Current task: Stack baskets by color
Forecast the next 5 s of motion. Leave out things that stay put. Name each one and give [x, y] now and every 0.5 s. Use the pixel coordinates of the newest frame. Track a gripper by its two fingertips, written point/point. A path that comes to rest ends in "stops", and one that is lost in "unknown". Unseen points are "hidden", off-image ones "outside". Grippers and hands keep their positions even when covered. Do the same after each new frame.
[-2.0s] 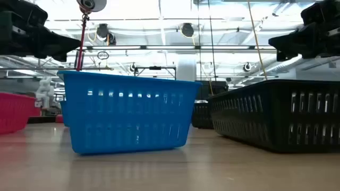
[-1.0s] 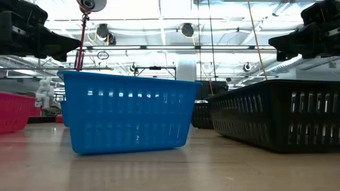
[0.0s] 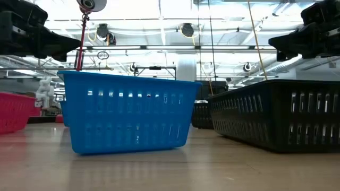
robot's left gripper: [81, 44]/[80, 43] [81, 44]/[80, 43] [81, 44]/[80, 43] [81, 44]/[80, 43] [81, 44]/[80, 43] [81, 44]/[80, 43] [81, 44]/[80, 43] [80, 32]/[79, 31] outside outside outside
robot's right gripper: [270, 52]/[270, 52] [270, 52]/[270, 52] [270, 52]/[270, 52] [271, 36]/[271, 36] [262, 6]/[262, 6] outside outside outside outside outside outside

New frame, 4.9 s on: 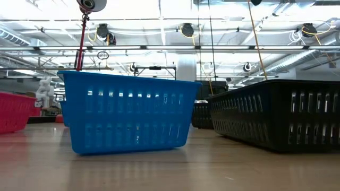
blue slotted plastic basket: [89, 114] [89, 114] [89, 114] [89, 114] [89, 114] [89, 114] [89, 114] [92, 111] [107, 100] [145, 85] [163, 81]
robot's left gripper: outside outside [119, 9]/[118, 8] [114, 48]/[108, 46] [97, 87]/[83, 87] [85, 110]/[74, 114] [81, 112]/[72, 115] [73, 112]/[62, 116] [93, 101]/[93, 101] [137, 85]/[137, 85] [145, 83]/[145, 83]
robot's right gripper: outside [232, 27]/[232, 27] [222, 60]/[222, 60] [220, 71]/[220, 71] [213, 70]/[213, 70] [207, 60]/[207, 60] [202, 51]/[202, 51] [202, 51]/[202, 51] [197, 47]/[197, 47] [169, 46]/[170, 47] [167, 73]/[170, 72]

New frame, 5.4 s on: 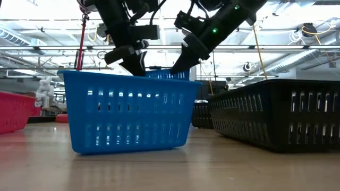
blue slotted plastic basket: [166, 82] [171, 79] [171, 70] [171, 60] [172, 57] [172, 71] hidden hidden hidden hidden hidden
robot's left gripper: [146, 81]/[146, 82] [153, 77]/[153, 77] [144, 60]/[144, 64] [123, 44]/[124, 44] [125, 45]/[125, 46] [127, 43]/[127, 43] stops
robot's right gripper: [173, 78]/[174, 77] [176, 81]/[176, 81] [180, 83]/[180, 83] [180, 67]/[180, 67] [178, 49]/[178, 49] [177, 75]/[177, 75] [178, 89]/[178, 89] [180, 92]/[180, 92] [182, 97]/[182, 97] [182, 101]/[182, 101] [182, 101]/[182, 100]

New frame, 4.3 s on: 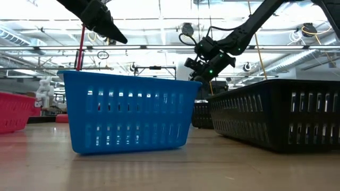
robot's left gripper: [127, 43]/[128, 43] [128, 43]/[128, 43] [128, 43]/[128, 43] [128, 43]/[128, 43] [127, 43]/[128, 43] [128, 42]/[128, 41] [130, 39]/[130, 39] [130, 39]/[130, 39] [124, 43]/[123, 42] [75, 45]/[61, 40] [126, 29]/[112, 24]
robot's right gripper: [181, 99]/[181, 99] [182, 100]/[182, 100] [182, 101]/[182, 99] [181, 96]/[181, 94] [190, 91]/[191, 89] [192, 86]/[192, 86] [198, 106]/[198, 106] [195, 106]/[195, 106] [198, 75]/[198, 75] [220, 48]/[220, 48] [230, 44]/[230, 44]

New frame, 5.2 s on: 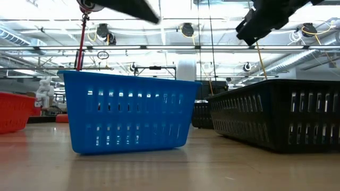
black slotted plastic basket: [283, 116] [281, 112] [279, 108] [269, 99] [245, 82] [221, 66] [180, 89] [159, 75] [140, 64] hidden hidden
robot's left gripper: [164, 22]/[152, 18] [230, 55]/[214, 63] [235, 90]/[221, 98] [226, 95]/[225, 96] [223, 71]/[223, 72] [191, 48]/[191, 48] [167, 65]/[167, 65] [153, 67]/[153, 67] [135, 40]/[135, 40] [123, 61]/[123, 61] [121, 81]/[121, 81]
robot's right gripper: [239, 44]/[239, 44] [253, 49]/[253, 49] [254, 46]/[254, 46] [254, 46]/[254, 46] [254, 46]/[254, 46] [255, 52]/[255, 52] [253, 49]/[253, 49] [252, 48]/[252, 48] [250, 49]/[250, 49] [247, 44]/[247, 44] [247, 44]/[247, 44]

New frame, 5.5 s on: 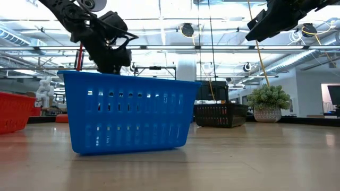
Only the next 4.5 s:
robot's left gripper: [123, 87]/[123, 87] [123, 89]/[123, 89] [122, 90]/[122, 91] [122, 92]/[122, 93] [124, 90]/[123, 95] [114, 103]/[113, 104] [102, 107]/[102, 107] [106, 114]/[106, 114] [107, 106]/[107, 106] [107, 88]/[107, 88]
robot's right gripper: [247, 44]/[247, 44] [247, 44]/[247, 44] [247, 44]/[247, 44] [247, 44]/[247, 44] [247, 43]/[247, 43] [247, 44]/[247, 44] [247, 44]/[247, 44] [246, 43]/[246, 43] [246, 43]/[246, 43] [270, 32]/[270, 32]

